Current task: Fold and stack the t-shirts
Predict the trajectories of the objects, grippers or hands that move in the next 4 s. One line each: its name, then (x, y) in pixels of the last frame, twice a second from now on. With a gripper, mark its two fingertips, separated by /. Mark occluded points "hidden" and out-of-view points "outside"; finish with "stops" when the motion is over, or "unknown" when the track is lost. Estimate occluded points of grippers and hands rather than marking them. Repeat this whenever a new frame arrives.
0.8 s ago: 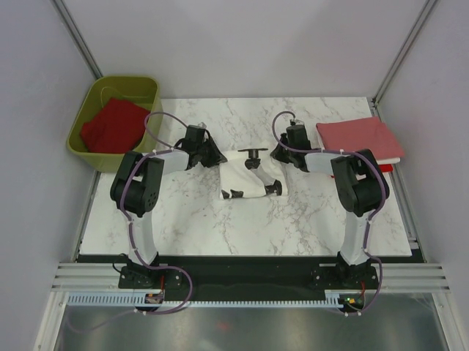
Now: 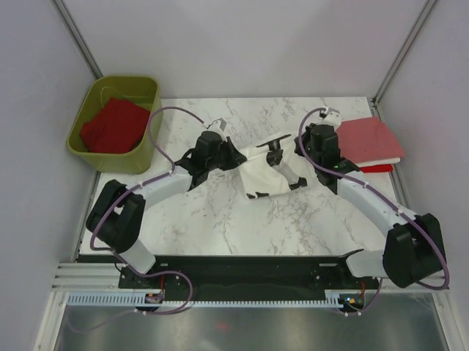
white t-shirt with black print: (273, 167) (331, 165) (367, 149) (364, 144) (362, 140) stops
robot's left gripper: (245, 159)/(245, 159) (308, 156)/(308, 156) (346, 145)/(346, 145) (350, 129)/(350, 129) (342, 121)/(342, 121) (326, 122)/(344, 122) (309, 118)/(329, 117) (259, 133)/(280, 127) (199, 156)/(218, 147)
robot's right gripper: (299, 140)/(299, 140) (365, 139)/(365, 139) (404, 121)/(404, 121) (400, 120)/(400, 120) (399, 112)/(399, 112) (386, 101)/(392, 115) (379, 93)/(388, 106) (324, 103)/(345, 115) (276, 144)/(300, 145)

